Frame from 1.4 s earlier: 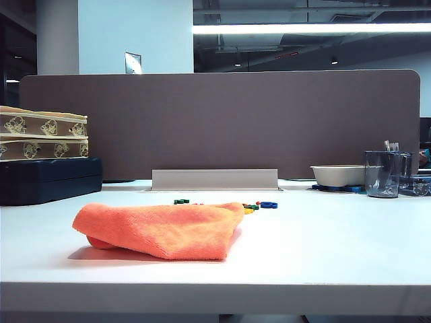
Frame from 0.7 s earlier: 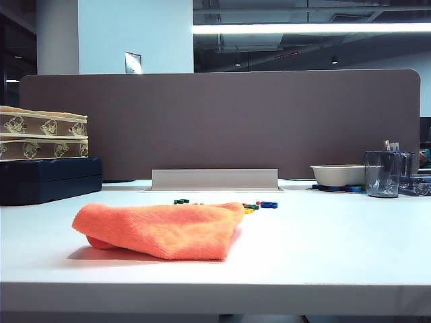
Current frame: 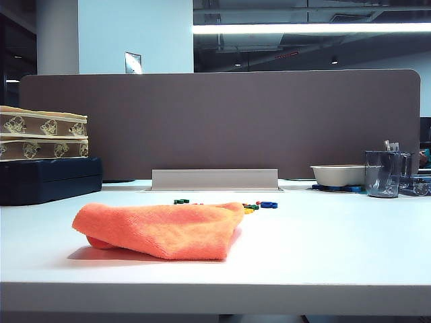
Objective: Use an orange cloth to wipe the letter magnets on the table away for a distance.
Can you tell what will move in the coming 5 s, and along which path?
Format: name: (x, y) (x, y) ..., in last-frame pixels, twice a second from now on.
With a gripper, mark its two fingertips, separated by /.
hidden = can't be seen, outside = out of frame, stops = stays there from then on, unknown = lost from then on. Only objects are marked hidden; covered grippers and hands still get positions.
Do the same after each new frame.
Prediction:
orange cloth: (162, 231) (162, 231) (162, 231) (162, 231) (162, 231) (162, 231) (161, 232) (158, 229) (131, 176) (110, 145) (111, 157)
robot's right gripper: outside (363, 60)/(369, 63) (282, 115)/(292, 118) (223, 153)/(246, 157) (174, 164)/(205, 166) (152, 191)/(188, 189) (156, 237)/(192, 230) (168, 232)/(178, 230) (151, 195)/(159, 194) (116, 113)/(124, 114) (114, 159)/(122, 159)

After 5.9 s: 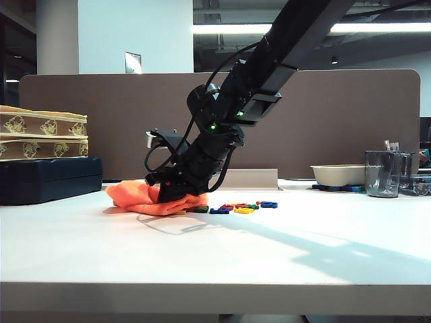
orange cloth: (156, 198) (184, 196) (211, 194) (242, 193) (287, 191) (339, 190) (328, 158) (251, 138) (209, 178) (245, 195) (292, 196)
blue letter magnet: (269, 205) (269, 205) (273, 205) (293, 205) (321, 206) (354, 207) (370, 207) (370, 207) (370, 207) (370, 207) (375, 207)
blue letter magnet: (220, 211) (228, 212) (236, 213) (237, 213) (237, 213) (237, 213) (237, 213) (237, 213) (238, 213) hidden hidden
yellow letter magnet: (244, 211) (249, 211) (254, 211) (260, 212) (265, 213) (265, 213) (265, 213) (265, 213) (271, 212) hidden hidden
yellow letter magnet: (177, 211) (200, 210) hidden hidden hidden (281, 207) (281, 207) (281, 207) (281, 207) hidden hidden
green letter magnet: (201, 209) (218, 209) (236, 209) (254, 209) (267, 210) (267, 210) (267, 210) (267, 210) (273, 209) hidden hidden
green letter magnet: (251, 207) (254, 207) (263, 208) (283, 210) (299, 212) (302, 212) (302, 212) (302, 212) (302, 212) (319, 212) (344, 212)
red letter magnet: (188, 209) hidden hidden hidden (287, 209) (290, 210) (290, 210) (290, 210) (291, 210) (321, 212) (358, 214)
red letter magnet: (227, 207) (235, 207) (249, 207) (276, 207) (307, 208) (329, 210) (329, 210) (329, 210) (329, 210) (337, 210) (351, 210)
yellow letter magnet: (235, 205) (241, 205) hidden hidden hidden (326, 207) (326, 207) (326, 207) (326, 207) (335, 207) (352, 207)
red letter magnet: (242, 205) (247, 205) (259, 205) (284, 205) (303, 205) hidden (359, 205) (360, 205) (360, 205) (360, 205) (365, 205)
robot's right gripper: (158, 204)/(165, 203) (181, 204)/(188, 203) (215, 204)/(221, 203) (238, 204)/(244, 203) (288, 201)/(294, 200) (340, 199)/(347, 199) (326, 158)/(329, 159) (246, 102)/(248, 104) (210, 173)/(214, 173) (234, 217)/(237, 216) (303, 214)/(307, 214)

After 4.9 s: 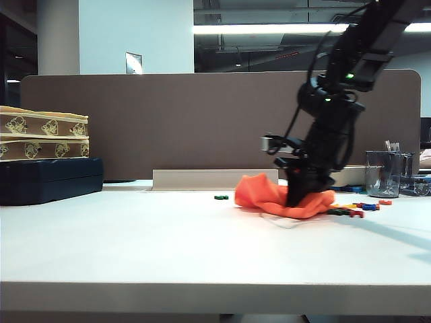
orange cloth: (284, 196) (347, 195) (387, 192) (357, 175) (268, 128) (232, 123) (219, 160) (214, 163) (230, 181) (255, 189) (288, 190)
blue letter magnet: (370, 207) (395, 209) hidden hidden (391, 205) stops
yellow letter magnet: hidden hidden (309, 200) (309, 200) (309, 200) (309, 200) (309, 200) (309, 200) (309, 200) (312, 200) (331, 200)
green letter magnet: hidden hidden (337, 199) hidden (337, 199) (337, 199) (337, 199) (337, 199) (337, 199) (337, 199) (346, 199)
green letter magnet: (338, 212) (364, 212) hidden (419, 213) stops
red letter magnet: (354, 214) (376, 216) (383, 216) stops
red letter magnet: (345, 210) (394, 213) (427, 215) stops
yellow letter magnet: (345, 207) (377, 207) hidden hidden hidden hidden hidden hidden hidden hidden hidden
red letter magnet: (360, 205) (380, 205) hidden hidden (411, 202) stops
robot's right gripper: (293, 214)/(297, 213) (356, 213)/(360, 212) (403, 209)/(408, 210) (363, 169)/(365, 170) (273, 119)/(275, 120) (237, 112)/(239, 113) (217, 150)/(219, 151) (215, 158)/(217, 158) (232, 184)/(235, 184) (250, 195)/(252, 195) (290, 197)/(293, 196)

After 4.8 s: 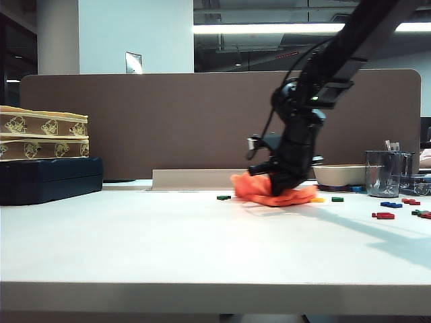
orange cloth: (273, 190) (306, 190) (338, 179) (321, 141) (313, 136) (325, 181) (340, 203) (392, 203) (424, 194) (358, 161) (271, 164)
yellow letter magnet: (317, 200) (349, 201) (380, 203) (380, 203) (380, 203) hidden hidden hidden hidden (380, 203) (380, 203)
green letter magnet: (337, 199) (358, 200) (394, 201) (394, 201) (394, 201) (394, 201) hidden hidden hidden hidden (394, 201)
robot's right gripper: (272, 197)/(275, 196) (307, 198)/(309, 197) (340, 183)/(341, 183) (326, 126)/(327, 126) (309, 114)/(310, 115) (327, 176)/(328, 176) (344, 207)/(345, 207) (388, 206)/(389, 206) outside (361, 146)/(362, 146) (278, 147)/(279, 148)

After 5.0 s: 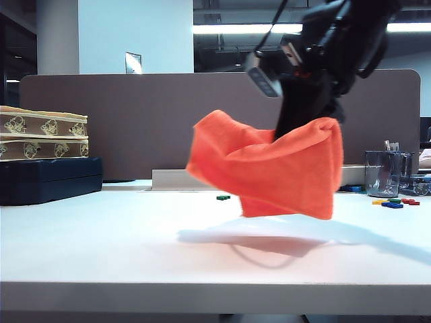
orange cloth: (268, 164) (238, 184) (243, 226) stops
robot's right gripper: (276, 147)/(277, 148) (239, 154)/(247, 156) (248, 129)/(259, 136) outside outside outside outside outside outside outside outside

